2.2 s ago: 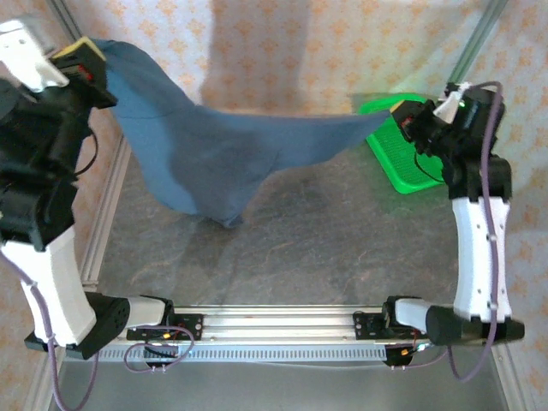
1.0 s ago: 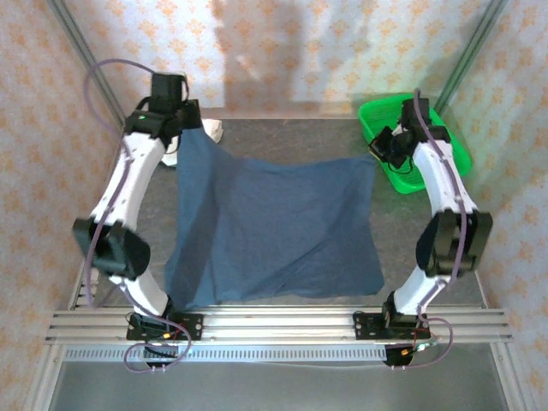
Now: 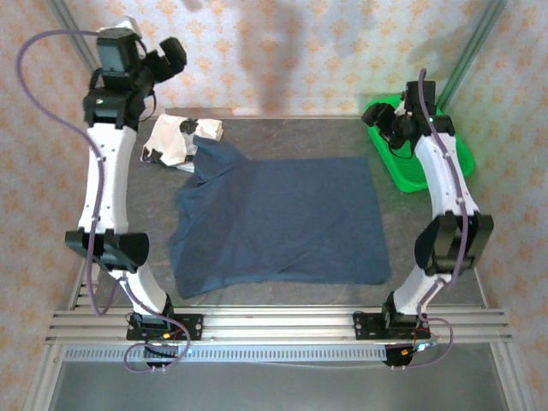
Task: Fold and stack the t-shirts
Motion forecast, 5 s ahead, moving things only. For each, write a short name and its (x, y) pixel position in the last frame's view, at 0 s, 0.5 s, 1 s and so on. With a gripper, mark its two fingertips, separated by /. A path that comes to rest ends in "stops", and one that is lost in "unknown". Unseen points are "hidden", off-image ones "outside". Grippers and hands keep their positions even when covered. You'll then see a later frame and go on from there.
robot's left gripper: (142, 66)/(174, 49) (174, 121)/(192, 103) (189, 142)/(203, 131) (188, 142)/(199, 132) (190, 140)/(197, 131) (200, 132)/(200, 132) (198, 121)/(198, 121) (201, 119)/(201, 119) (202, 121)/(202, 121) (203, 125)/(203, 125) (203, 126)/(203, 126)
robot's right gripper: (366, 119)/(381, 134) (340, 164)/(351, 180) (332, 158)/(342, 172) (339, 159)/(348, 172) (344, 157)/(353, 169) (351, 150)/(359, 161) (364, 154)/(373, 162) (366, 156)/(376, 162) (364, 153)/(373, 158) (360, 155)/(368, 160) (366, 159)/(366, 159)

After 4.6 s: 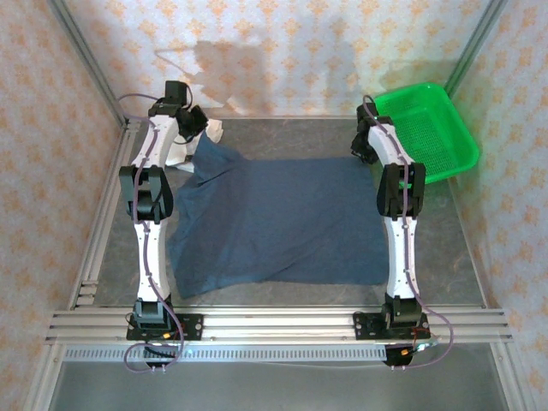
blue t-shirt: (276, 219) (276, 220) (276, 218) (274, 211) (274, 213) (276, 221) (278, 230) (278, 233) stops
robot's left gripper: (203, 126)/(203, 126) (203, 126)/(203, 126) (202, 115)/(202, 115) (199, 105)/(199, 105) (200, 115)/(200, 115) (194, 143)/(194, 143) (182, 166)/(182, 166) (178, 181)/(178, 181) (180, 197)/(180, 197) (181, 210)/(181, 210) (182, 218)/(182, 218)
robot's right gripper: (360, 157)/(368, 161) (366, 159)/(366, 159) (364, 154)/(364, 154) (369, 143)/(369, 143) (371, 157)/(371, 157) (374, 173)/(374, 173) (379, 188)/(379, 188) (379, 203)/(379, 203) (379, 206)/(379, 206) (379, 209)/(379, 209) (378, 211)/(379, 211)

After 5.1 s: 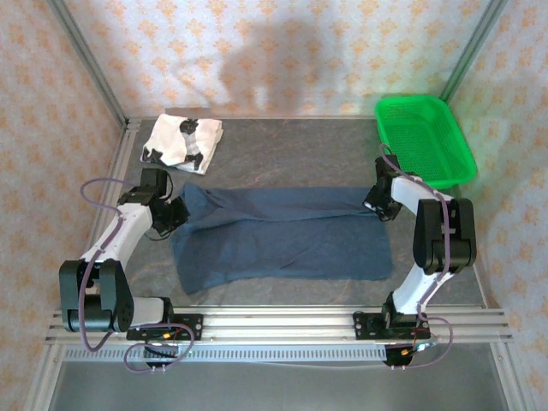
robot's left gripper: (182, 220)/(182, 220) (169, 224)/(182, 215) (192, 204)/(211, 197) (208, 213)/(221, 212) (213, 212)/(222, 212) (220, 213)/(223, 213) (216, 210)/(222, 210) (218, 211)/(224, 211) (223, 210)/(223, 210) (215, 219)/(225, 220) (214, 209)/(224, 210)
robot's right gripper: (378, 211)/(379, 211) (374, 210)/(388, 218) (345, 186)/(364, 196) (326, 191)/(348, 200) (326, 195)/(347, 203) (326, 194)/(347, 203) stops

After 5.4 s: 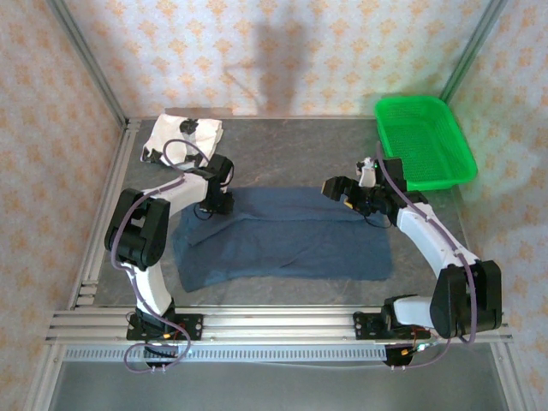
robot's left gripper: (220, 209)/(224, 209) (225, 214)/(225, 214) (228, 217)/(228, 217) (235, 239)/(235, 239) (243, 251)/(259, 250) (188, 222)/(208, 209) (168, 246)/(186, 231) (164, 269)/(181, 253) (174, 286)/(189, 271) (179, 287)/(189, 277) (182, 284)/(182, 284)
robot's right gripper: (324, 190)/(344, 201) (324, 189)/(344, 200) (306, 191)/(325, 202) (305, 191)/(324, 202) (305, 192)/(324, 204) (323, 200)/(347, 211) (355, 224)/(380, 241) (379, 239)/(404, 260) (376, 253)/(395, 270) (372, 265)/(386, 279) (378, 269)/(378, 269)

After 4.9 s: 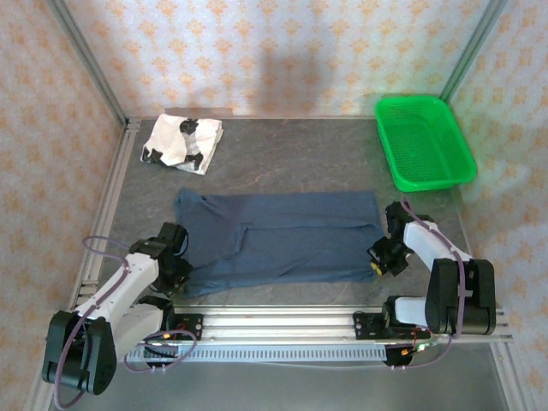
robot's left gripper: (182, 284)/(182, 284) (181, 284)/(182, 284) (182, 284)/(182, 284) (182, 284)/(182, 284) (182, 284)/(182, 284) (182, 284)/(182, 284) (188, 275)/(188, 275) (198, 243)/(198, 243) (199, 237)/(199, 237) (202, 220)/(202, 220) (210, 206)/(210, 206)
robot's right gripper: (377, 269)/(378, 270) (380, 264)/(384, 270) (380, 236)/(386, 243) (367, 210)/(368, 212) (365, 227)/(366, 228) (372, 226)/(381, 235) (374, 271)/(386, 281) (373, 282)/(386, 292) (381, 274)/(381, 274) (378, 261)/(378, 261) (377, 259)/(377, 259)

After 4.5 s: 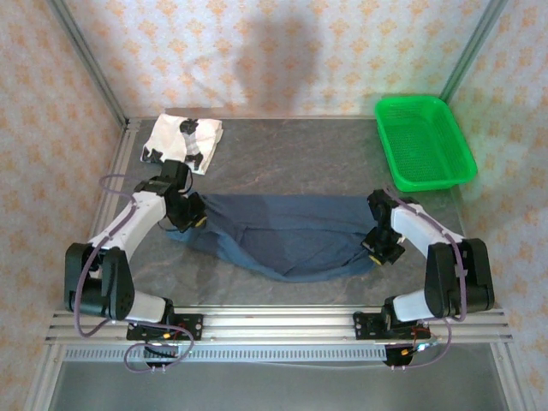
robot's left gripper: (203, 219)/(203, 219) (211, 205)/(211, 205) (212, 202)/(223, 195) (194, 222)/(210, 207) (198, 239)/(206, 221) (201, 229)/(205, 217) (201, 230)/(205, 219) (202, 230)/(206, 220) (202, 224)/(205, 217) (203, 219)/(204, 218) (192, 233)/(192, 233)

